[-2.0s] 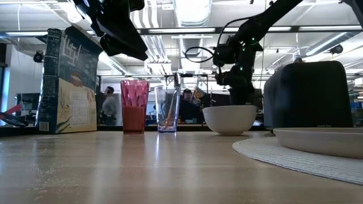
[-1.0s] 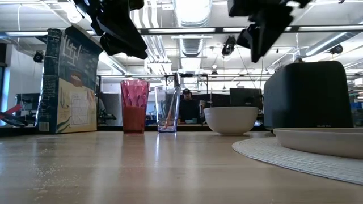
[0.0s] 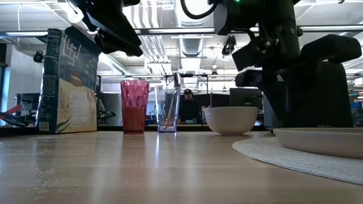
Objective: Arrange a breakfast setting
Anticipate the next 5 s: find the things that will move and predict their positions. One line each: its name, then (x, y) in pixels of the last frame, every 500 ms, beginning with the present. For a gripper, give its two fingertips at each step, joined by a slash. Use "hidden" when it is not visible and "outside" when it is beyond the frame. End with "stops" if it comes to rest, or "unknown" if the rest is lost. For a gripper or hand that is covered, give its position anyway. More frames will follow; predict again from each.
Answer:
beige plate: (332, 142) (333, 142) (329, 141) (276, 131) (189, 122) (161, 129) (159, 133) stops
round woven placemat: (320, 157) (320, 157) (320, 157) (320, 157) (320, 157) (320, 157) (320, 157) (320, 157) (320, 157) (318, 158) (303, 160)
robot's left gripper: (140, 55)/(139, 47) (135, 55)/(134, 47) (131, 50)/(130, 42) (121, 21)/(117, 10) (118, 17)/(113, 5) (106, 4)/outside (106, 4)/outside (108, 6)/outside (110, 6)/outside (109, 4)/outside (110, 3)/outside
robot's right gripper: (300, 119)/(287, 120) (307, 134)/(298, 134) (303, 138)/(302, 138) (253, 118)/(253, 118) (194, 117)/(194, 117) (181, 122)/(181, 122) (183, 117)/(185, 117) (223, 87)/(224, 88) (290, 108)/(290, 108) (328, 134)/(327, 134) (291, 149)/(291, 150)

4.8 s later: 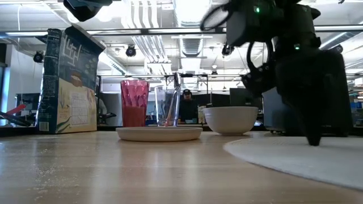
beige plate: (159, 134) (159, 134) (135, 133) (124, 133) stops
round woven placemat: (315, 159) (284, 163) (240, 166) (227, 166) (233, 165) (233, 165) (233, 165) (236, 165) stops
orange plastic bin: hidden (358, 105) (331, 108) (321, 110) (322, 110) (322, 110) (322, 110) (324, 109) (325, 108) (334, 97) hidden
robot's left gripper: (109, 4)/outside (110, 3)/outside (109, 2)/outside (107, 1)/outside (106, 1)/outside (107, 1)/outside outside outside (116, 6)/outside (121, 0)/outside outside
robot's right gripper: (317, 150)/(316, 150) (254, 146)/(255, 147) (197, 149)/(198, 149) (182, 143)/(183, 144) (214, 101)/(215, 101) (265, 78)/(264, 79) (308, 80)/(298, 83) (327, 101)/(316, 101) (325, 103)/(321, 104) (351, 88)/(351, 88) outside

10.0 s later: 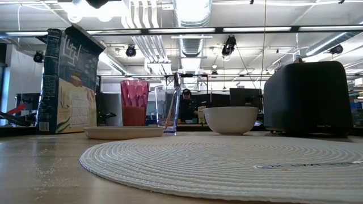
beige plate: (124, 133) (124, 133) (124, 133) (124, 133) (124, 133) (124, 133) (122, 133) (115, 132) (111, 132) (109, 132) (107, 132)
round woven placemat: (236, 165) (236, 165) (236, 165) (235, 165) (235, 165) (229, 166) (223, 166) (215, 163) (206, 158) (194, 150) (188, 147)
robot's left gripper: outside outside (130, 23)/(127, 12) (122, 83)/(117, 78) (128, 103)/(122, 100) (140, 116)/(138, 111) (132, 150)/(130, 148) (116, 154)/(112, 154) (114, 155)/(111, 156) (115, 149)/(114, 152) (118, 140)/(118, 141)
robot's right gripper: outside outside (314, 59)/(312, 62) (318, 100)/(318, 103) (335, 144)/(335, 144) (333, 145)/(333, 145) (324, 149)/(325, 148) (304, 145)/(306, 144) (272, 137)/(275, 136) (265, 136)/(268, 136) (267, 137)/(270, 136)

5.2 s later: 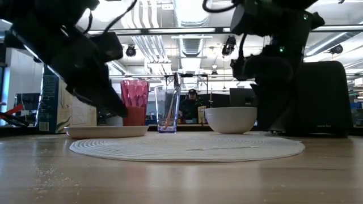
beige plate: (107, 132) (107, 132) (107, 132) (104, 132) (96, 129) (116, 117) (130, 107) (132, 120) (132, 136) stops
robot's left gripper: (126, 117)/(126, 115) (95, 115)/(94, 116) (92, 124)/(90, 127) (87, 138)/(85, 141) (86, 137)/(86, 138) (107, 109)/(107, 109) (108, 93)/(108, 93) (107, 134)/(102, 133) (128, 98)/(118, 95) (126, 80)/(118, 79) (124, 86)/(116, 86)
robot's right gripper: (263, 130)/(266, 130) (254, 122)/(256, 123) (254, 122)/(255, 123) (254, 122)/(254, 123) (254, 122)/(254, 123) (257, 123)/(256, 123) (278, 126)/(276, 125) (278, 125)/(276, 124) (256, 96)/(254, 96) (249, 104)/(247, 104) (244, 108)/(242, 108)

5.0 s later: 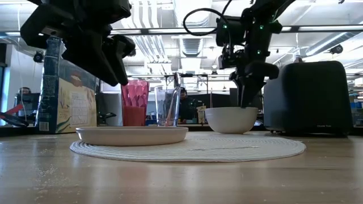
white bowl: (231, 120) (231, 120) (232, 120) (238, 117) (243, 110) (245, 101) (241, 108) (233, 107) (225, 106) (224, 111) (223, 116)
robot's left gripper: (124, 86)/(116, 86) (124, 86)/(116, 87) (122, 89)/(113, 90) (122, 89)/(113, 90) (123, 88)/(115, 89) (124, 86)/(115, 86) (122, 86)/(113, 85) (122, 84)/(113, 83) (114, 83)/(106, 82) (113, 79)/(105, 79) (112, 80)/(103, 79)
robot's right gripper: (244, 108)/(242, 108) (243, 110)/(240, 110) (245, 124)/(242, 123) (244, 124)/(244, 124) (243, 106)/(243, 106) (259, 95)/(259, 95) (257, 112)/(257, 112) (247, 97)/(242, 98) (222, 74)/(218, 73) (224, 76)/(220, 78) (211, 70)/(208, 70)

